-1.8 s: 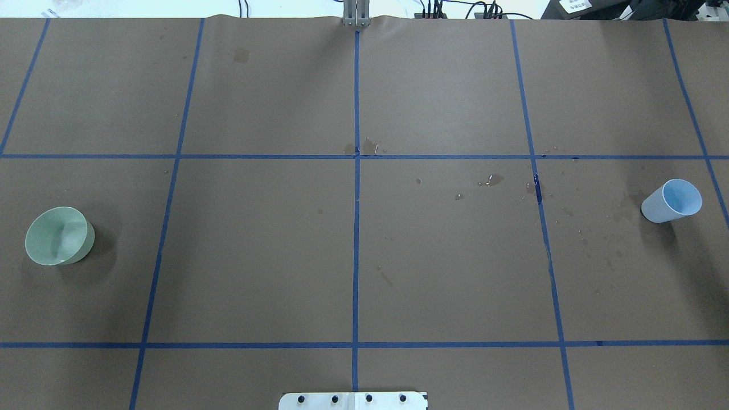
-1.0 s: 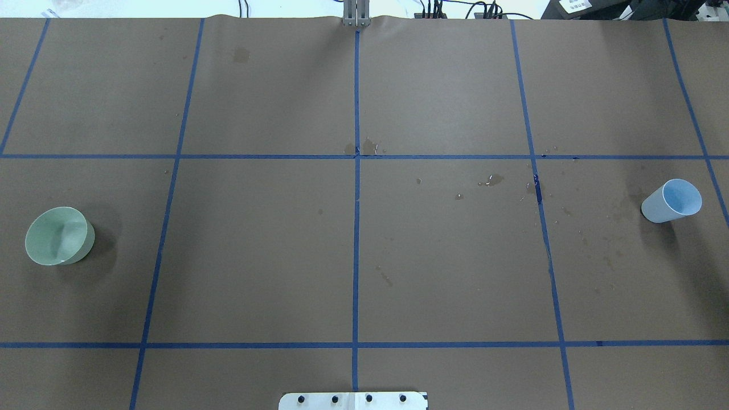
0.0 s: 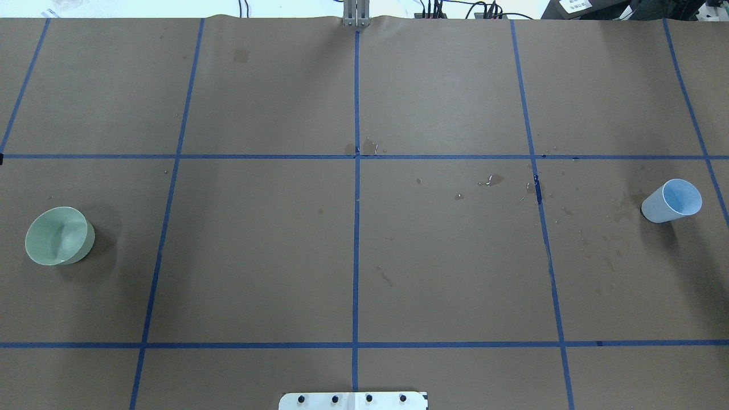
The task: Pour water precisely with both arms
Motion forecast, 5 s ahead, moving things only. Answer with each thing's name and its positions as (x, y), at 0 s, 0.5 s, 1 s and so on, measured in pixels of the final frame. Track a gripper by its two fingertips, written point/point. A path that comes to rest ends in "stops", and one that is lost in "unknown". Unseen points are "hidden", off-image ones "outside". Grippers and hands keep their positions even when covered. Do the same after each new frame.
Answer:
pale green bowl: (59, 236) (59, 236) (59, 236) (59, 236) (59, 236) (60, 236) (67, 239) (96, 220) (178, 184) (288, 156) (347, 177)
robot's left gripper: outside outside/(35, 192) (14, 215)/(54, 212) (12, 231)/(52, 229) (20, 237)/(45, 236) (28, 238)/(39, 237) (39, 240)/(40, 240) (62, 231)/(62, 231) (135, 175)/(136, 175) (257, 162)/(258, 161) (321, 185)/(322, 184)

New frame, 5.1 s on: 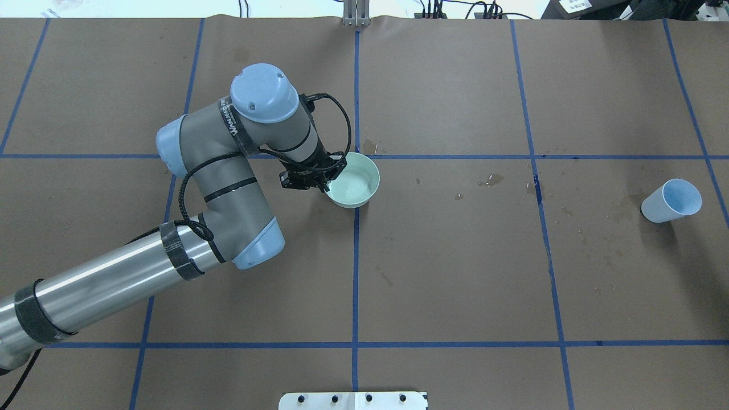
robot's left gripper: (322, 186)/(323, 186) (328, 192)/(330, 191) (311, 189)/(348, 176) (282, 148)/(325, 132) (267, 146)/(311, 129) (255, 152)/(298, 135) (249, 155)/(292, 138) (246, 158)/(289, 141) stops
robot's right gripper: outside outside outside outside outside outside (690, 219)/outside (668, 224)/(719, 237) (659, 216)/(711, 226) (657, 213)/(708, 222) (652, 208)/(702, 216)

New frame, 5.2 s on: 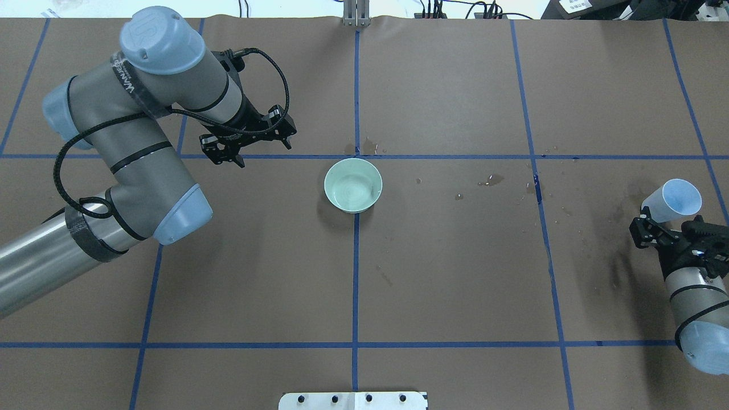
light blue cup: (672, 200) (672, 200) (672, 200) (672, 200) (674, 200) (684, 199) (689, 199) (691, 199) (689, 194) (690, 190) (694, 185)
robot's right gripper: (647, 208)/(696, 216) (641, 208)/(688, 216) (640, 210)/(687, 217) (643, 211)/(690, 219) (649, 207)/(696, 216) (656, 204)/(702, 213) (660, 199)/(707, 207) (663, 195)/(711, 204) (653, 188)/(699, 197) (658, 187)/(704, 195) (664, 181)/(705, 189)

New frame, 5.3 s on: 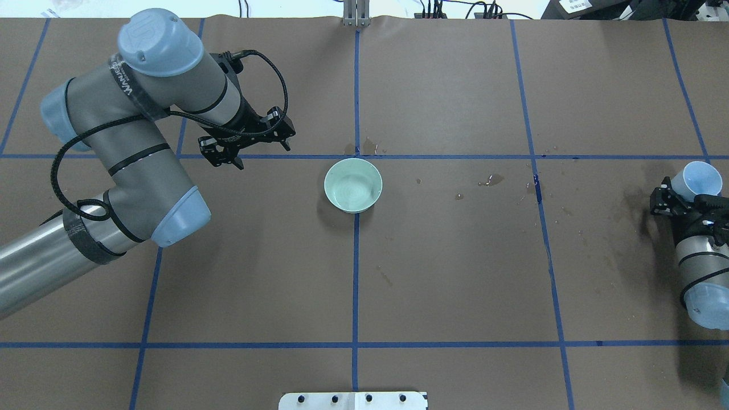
light blue cup: (696, 182) (699, 163) (668, 138) (606, 126) (544, 119) (488, 135) (443, 160) (412, 180) (392, 183) (376, 187) (374, 196)
robot's left gripper: (243, 164)/(285, 147) (243, 163)/(285, 147) (242, 165)/(285, 148) (242, 165)/(284, 149) (240, 160)/(283, 143) (204, 141)/(250, 129) (149, 135)/(199, 132) (131, 131)/(181, 130) (126, 132)/(177, 130) (124, 130)/(174, 129) (119, 133)/(169, 131)
robot's right gripper: (668, 177)/(703, 183) (675, 162)/(711, 165) (637, 140)/(670, 140) (571, 120)/(602, 118) (516, 130)/(544, 122) (462, 149)/(488, 138) (418, 179)/(445, 165) (394, 207)/(420, 190) (372, 205)/(398, 186) (365, 206)/(390, 185) (367, 211)/(392, 191)

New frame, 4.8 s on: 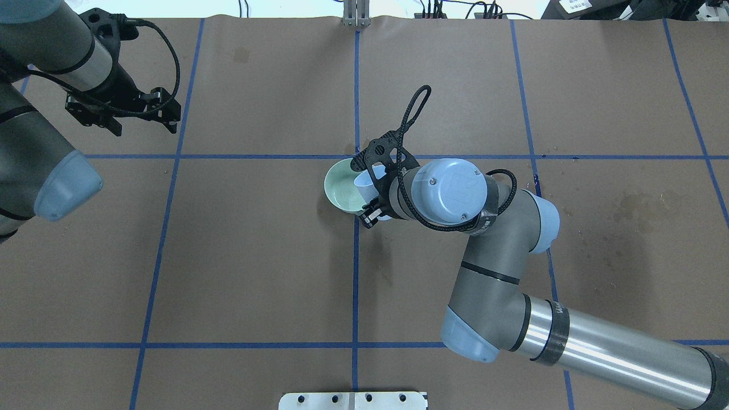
light blue cup: (375, 191) (373, 200) (371, 206) (368, 202) (365, 202) (370, 190) (379, 158) (387, 126) (446, 115) (534, 116) (622, 117)
robot's left gripper: (122, 131)/(172, 129) (117, 134)/(168, 132) (115, 136)/(165, 134) (112, 138)/(162, 136) (110, 141)/(160, 138) (109, 141)/(160, 139) (110, 140)/(161, 138) (112, 140)/(163, 138) stops
robot's right gripper: (366, 209)/(391, 189) (365, 217)/(389, 198) (361, 222)/(386, 203) (357, 218)/(383, 200) (355, 218)/(381, 200) (356, 217)/(383, 198) (355, 198)/(382, 179) (366, 153)/(396, 140) (421, 98)/(456, 93) (552, 86)/(589, 93) (628, 101)/(665, 114)

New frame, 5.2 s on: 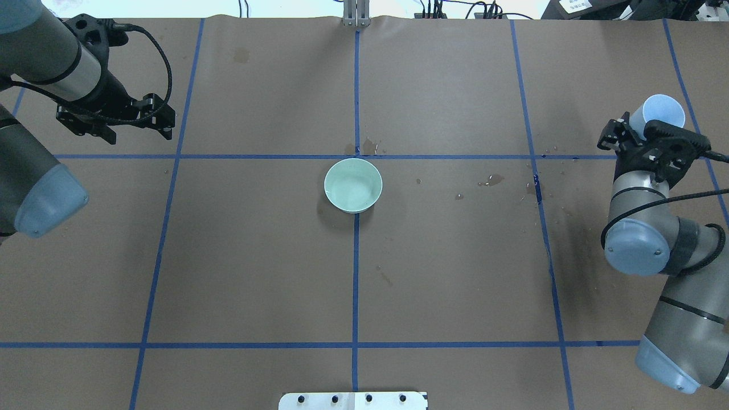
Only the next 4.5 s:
light blue cup: (656, 117) (643, 150) (656, 166) (659, 173) (647, 175) (651, 184) (663, 196) (676, 209) (677, 213) (680, 215)
robot's right gripper: (627, 115)/(663, 127) (615, 145)/(648, 156) (635, 161)/(669, 172) (633, 167)/(666, 179) (615, 167)/(648, 178) (630, 174)/(662, 185) (644, 191)/(677, 202) (651, 199)/(684, 210) (650, 203)/(683, 214) (653, 204)/(687, 215)

